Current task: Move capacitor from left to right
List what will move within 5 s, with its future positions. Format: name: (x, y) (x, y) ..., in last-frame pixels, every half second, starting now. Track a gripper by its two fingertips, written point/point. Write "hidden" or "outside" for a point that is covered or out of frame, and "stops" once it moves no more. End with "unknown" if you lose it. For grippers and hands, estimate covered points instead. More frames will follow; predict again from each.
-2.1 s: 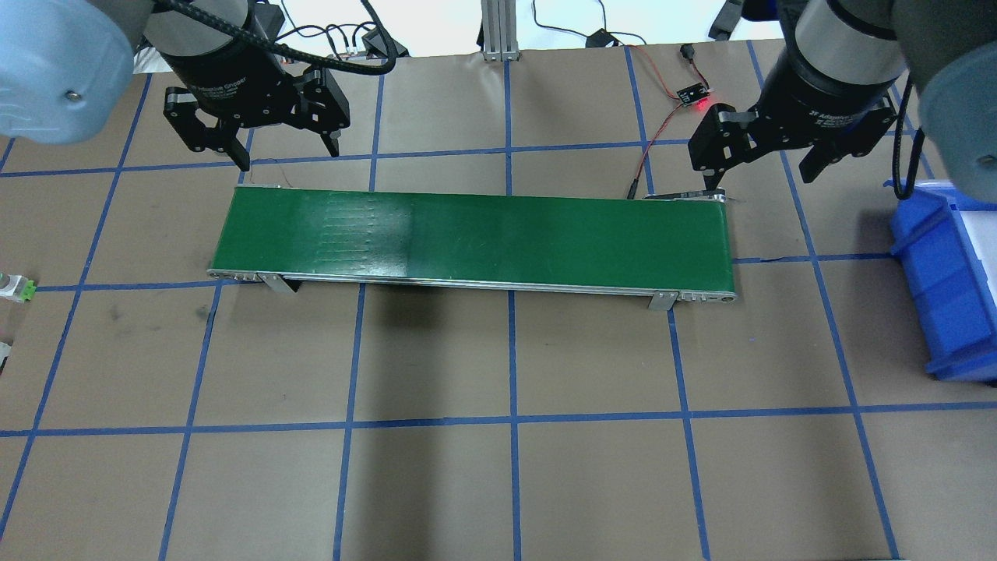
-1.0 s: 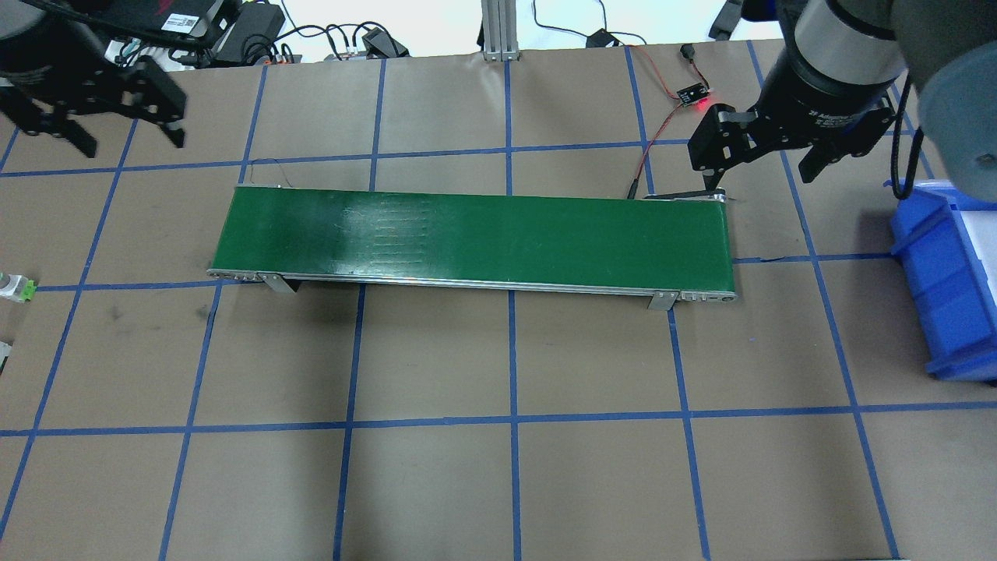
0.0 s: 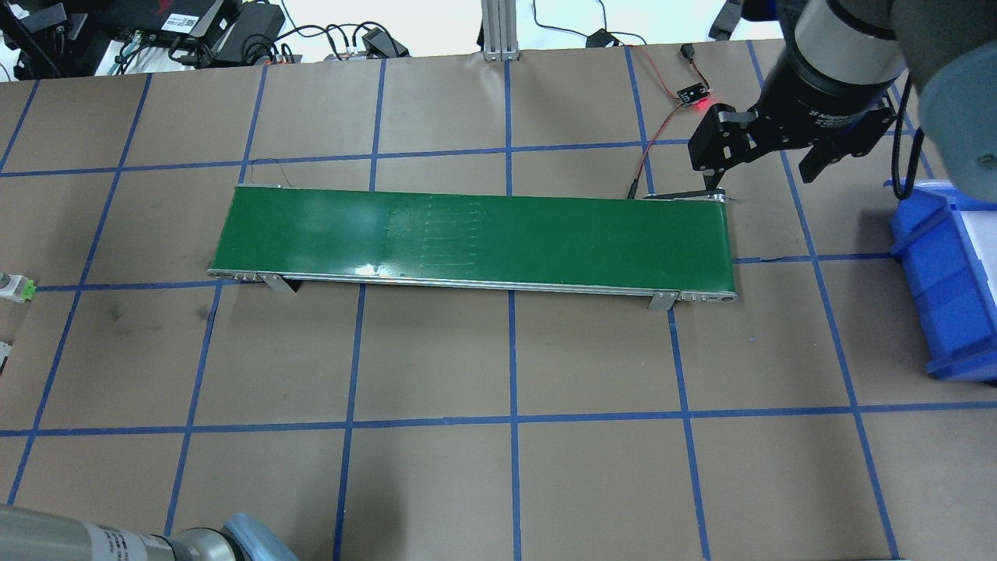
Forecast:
dark cylindrical capacitor: hidden hidden hidden hidden hidden hidden hidden hidden hidden (22, 196) (145, 181)
robot's left gripper: outside outside outside outside outside outside outside outside outside (12, 186)/(35, 185) (144, 168)/(165, 170)

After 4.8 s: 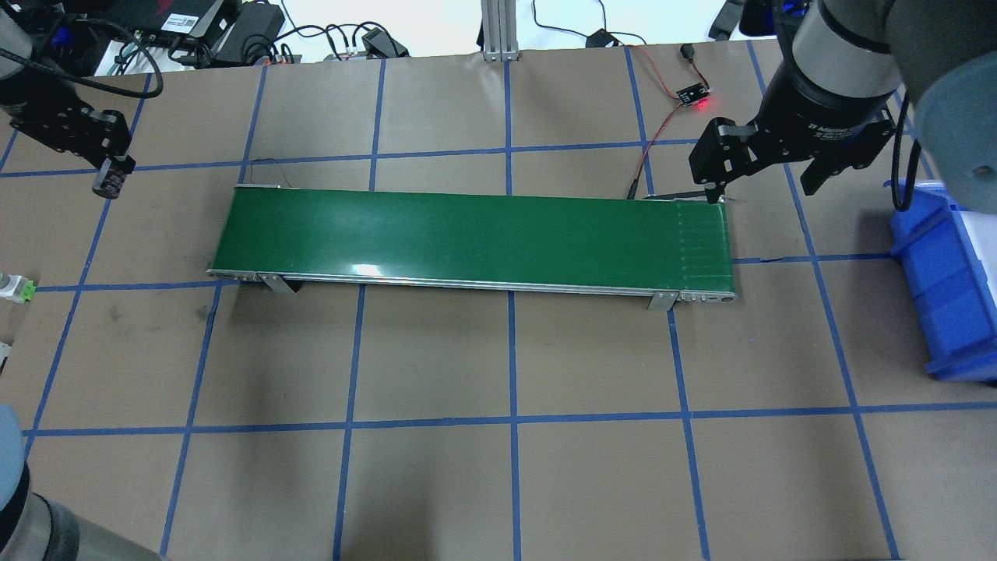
dark cylindrical capacitor: (111, 178) (201, 187) (236, 203) (254, 207) (272, 212) (291, 217) (315, 218) (342, 219) (369, 221) (395, 221) (422, 222)
robot's left gripper: (106, 169)/(127, 170) (196, 179)/(216, 181) (230, 196)/(250, 198) (247, 208)/(266, 209) (258, 206)/(285, 206) (263, 190)/(309, 187) (265, 197)/(327, 189) (217, 194)/(292, 186) (198, 192)/(278, 185) (190, 190)/(271, 183) (189, 190)/(271, 183)
robot's right gripper: (713, 195)/(801, 188) (713, 197)/(801, 190) (712, 198)/(800, 190) (713, 196)/(801, 188) (712, 173)/(800, 167) (697, 163)/(774, 155) (645, 173)/(708, 171) (637, 192)/(689, 193) (651, 199)/(702, 202) (650, 212)/(701, 217) (647, 217)/(697, 223)

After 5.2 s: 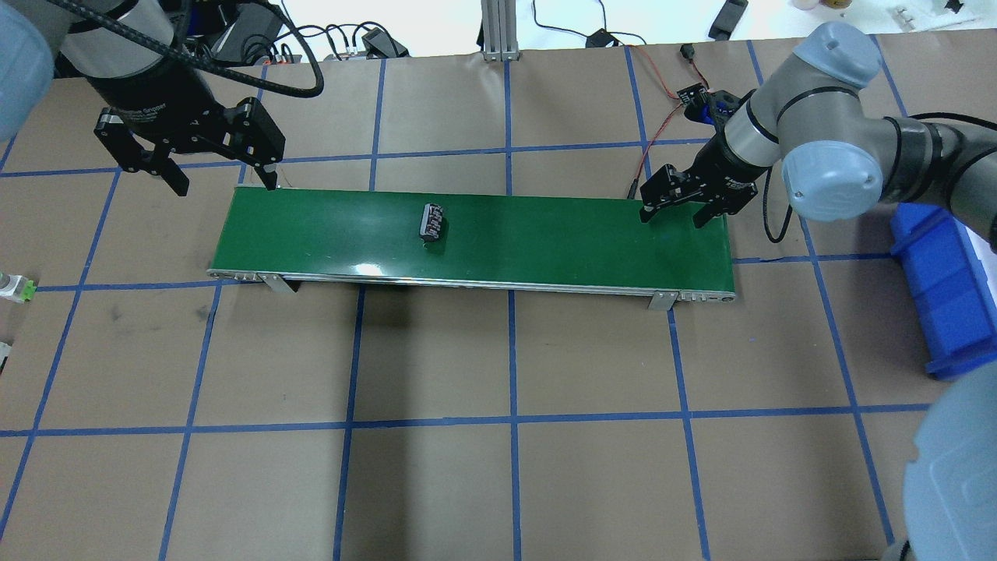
dark cylindrical capacitor: (432, 223) (460, 224) (485, 224) (513, 225) (540, 226) (568, 227) (596, 228) (623, 229) (657, 225) (804, 181) hidden
robot's right gripper: (646, 216)/(695, 222) (636, 212)/(686, 218) (633, 214)/(683, 220) (632, 212)/(684, 220) (612, 208)/(665, 219) (589, 217)/(643, 227) (592, 221)/(646, 230) (601, 229)/(652, 235) (638, 227)/(659, 227) (772, 182)/(794, 179) (987, 204)/outside

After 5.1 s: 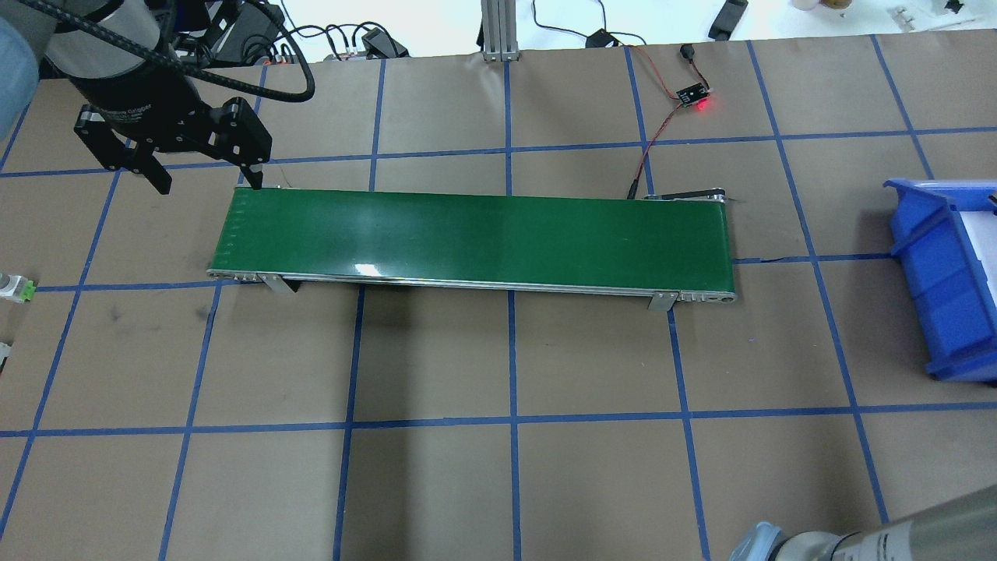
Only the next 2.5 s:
robot's right gripper: outside outside outside (962, 206)/outside (844, 174)/(918, 147) (702, 198)/(788, 176)

